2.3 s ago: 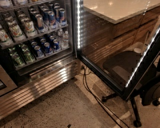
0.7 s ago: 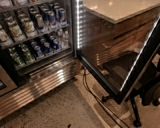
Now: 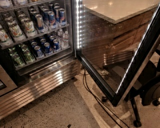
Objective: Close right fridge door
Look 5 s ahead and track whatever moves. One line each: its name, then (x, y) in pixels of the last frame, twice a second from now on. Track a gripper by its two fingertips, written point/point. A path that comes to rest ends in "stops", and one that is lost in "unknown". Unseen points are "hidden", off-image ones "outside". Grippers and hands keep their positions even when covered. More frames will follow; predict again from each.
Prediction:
steel-framed glass fridge door: (117, 42) (116, 42) (115, 42) (114, 42) (113, 42) (113, 42) (112, 42) (111, 42) (110, 42) stops

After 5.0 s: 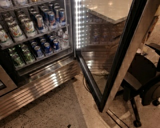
steel-framed glass fridge door: (110, 42) (111, 42) (109, 41) (109, 40) (113, 40) (116, 39) (117, 39) stops
white and yellow robot gripper: outside outside outside (153, 1)/(148, 15) (156, 1)/(151, 12) (158, 0)/(154, 9) outside outside outside outside outside

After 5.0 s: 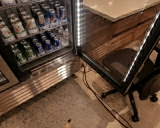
steel-framed glass fridge door: (117, 39) (117, 39) (117, 39) (117, 39) (117, 39) (117, 39) (117, 40) (116, 40) (114, 40) stops

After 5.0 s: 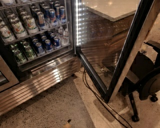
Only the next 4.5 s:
steel-framed glass fridge door: (113, 40) (110, 40) (107, 40) (106, 40) (106, 40) (104, 41) (103, 41) (96, 42) (88, 43) (69, 43)

